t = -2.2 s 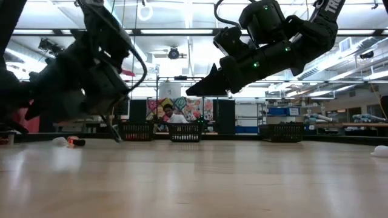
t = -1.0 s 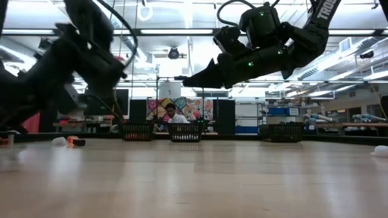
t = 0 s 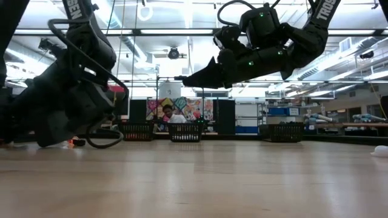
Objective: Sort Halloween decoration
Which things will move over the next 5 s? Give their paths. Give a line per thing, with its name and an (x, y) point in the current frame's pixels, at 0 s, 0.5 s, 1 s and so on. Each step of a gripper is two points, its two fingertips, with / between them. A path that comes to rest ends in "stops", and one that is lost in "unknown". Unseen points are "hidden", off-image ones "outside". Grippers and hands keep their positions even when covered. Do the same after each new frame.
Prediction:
small black decoration: (79, 143) (87, 142) (96, 142) stops
robot's left gripper: (3, 140)/outside (39, 131)/(23, 137) (13, 131)/outside (3, 138)/outside (19, 144)/(5, 145) outside outside outside outside outside outside

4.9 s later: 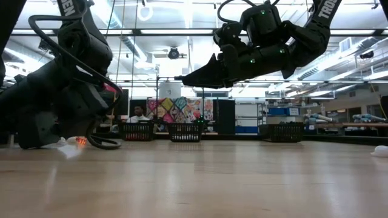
orange pumpkin decoration: hidden hidden hidden (21, 143) (47, 142) (47, 142) (47, 142) (47, 142) (47, 142) (51, 142) (65, 142)
robot's left gripper: outside outside outside (5, 139)/(5, 139) (68, 123)/(68, 123) (62, 120)/(59, 120) (37, 137)/(36, 139) (49, 139)/(50, 141) (42, 147)/(42, 149) (47, 143)/(48, 144) (60, 141)/(60, 142)
robot's right gripper: (183, 80)/(184, 82) (183, 80)/(184, 82) (183, 80)/(184, 82) (183, 80)/(184, 82) (183, 81)/(184, 83) (186, 90)/(186, 91) (185, 88)/(186, 90) (185, 88)/(186, 89) (184, 86)/(185, 88) (185, 86)/(186, 88) (185, 89)/(187, 90)

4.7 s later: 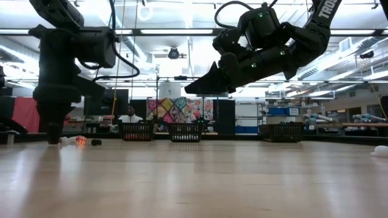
orange pumpkin decoration: (55, 142) (72, 142) (118, 123) (128, 127) (134, 132) (133, 136) stops
small black decoration: (96, 142) (96, 142) (96, 142) (98, 142) (99, 142) (99, 142) (99, 142) (99, 142) (100, 143) (109, 140) (138, 122)
robot's left gripper: (53, 142)/(53, 142) (70, 140)/(71, 141) (117, 119)/(118, 119) (139, 106)/(140, 106) (137, 122)/(137, 122) (128, 112)/(128, 112) (101, 124)/(97, 124) (100, 136)/(93, 138) (97, 144)/(93, 145) (106, 141)/(106, 141) (140, 123)/(140, 123)
robot's right gripper: (185, 89)/(187, 91) (185, 89)/(187, 90) (185, 89)/(186, 90) (185, 88)/(186, 90) (185, 88)/(186, 90) (185, 89)/(186, 90) (186, 90)/(187, 91) (186, 90)/(187, 91) (186, 90)/(187, 91) (197, 89)/(198, 89) (214, 98)/(217, 95)

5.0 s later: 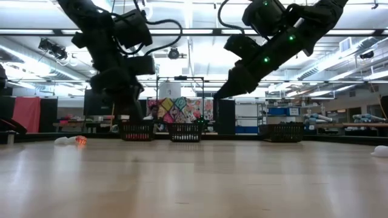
small black decoration: (138, 122) (179, 117) (209, 113) (240, 109) (265, 106) (270, 108) (274, 110) hidden hidden hidden hidden
robot's left gripper: (140, 123)/(140, 123) (178, 117)/(178, 117) (222, 106)/(222, 106) (243, 102)/(243, 102) (268, 104)/(268, 104) (274, 113)/(274, 113) (275, 107)/(275, 107) (274, 111)/(274, 111) (260, 98)/(260, 98) (231, 81)/(231, 81) (189, 73)/(189, 73)
robot's right gripper: (214, 98)/(217, 95) (236, 85)/(240, 84) (258, 84)/(262, 86) (270, 80)/(276, 79) (274, 52)/(281, 53) (273, 47)/(280, 49) (273, 45)/(279, 47) (272, 44)/(279, 46) (271, 31)/(274, 34) (282, 54)/(278, 60) (332, 107)/(322, 112)

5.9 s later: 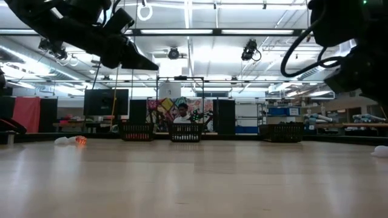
orange pumpkin decoration: hidden hidden hidden hidden (377, 137) (323, 131) (248, 123) (192, 114) (147, 107) hidden hidden
robot's left gripper: (157, 68)/(157, 68) (157, 69)/(157, 69) (157, 69)/(157, 69) (156, 70)/(156, 71) (156, 72)/(155, 72) (152, 79)/(152, 79) (143, 92)/(143, 93) (134, 100)/(133, 101) (121, 80)/(121, 81) (110, 88)/(110, 89) (112, 78)/(113, 78)
robot's right gripper: outside outside outside outside outside (333, 138)/(325, 137) (246, 121)/(245, 121) (180, 115)/(181, 115) (135, 103)/(139, 102) (127, 107)/(132, 106) (138, 118)/(144, 118)

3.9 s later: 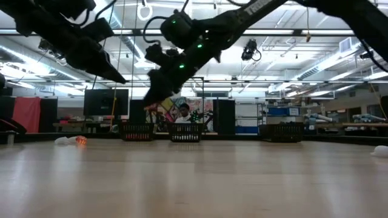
orange pumpkin decoration: (147, 107) hidden hidden hidden (137, 135) stops
robot's left gripper: (124, 82)/(124, 82) (112, 90)/(112, 91) (111, 76)/(112, 75) (115, 82)/(116, 81) (115, 82)/(116, 82) (115, 82)/(116, 82) (114, 84)/(116, 83) (114, 86)/(113, 85) (111, 107)/(112, 105) (97, 120)/(98, 120) (88, 130)/(85, 133)
robot's right gripper: (142, 105)/(145, 105) (125, 106)/(130, 105) (137, 118)/(143, 118) (140, 122)/(145, 122) (137, 122)/(145, 122) (128, 95)/(137, 95) (108, 105)/(117, 103) (154, 103)/(159, 102) (186, 110)/(190, 108) (196, 121)/(198, 117) (196, 124)/(197, 120)

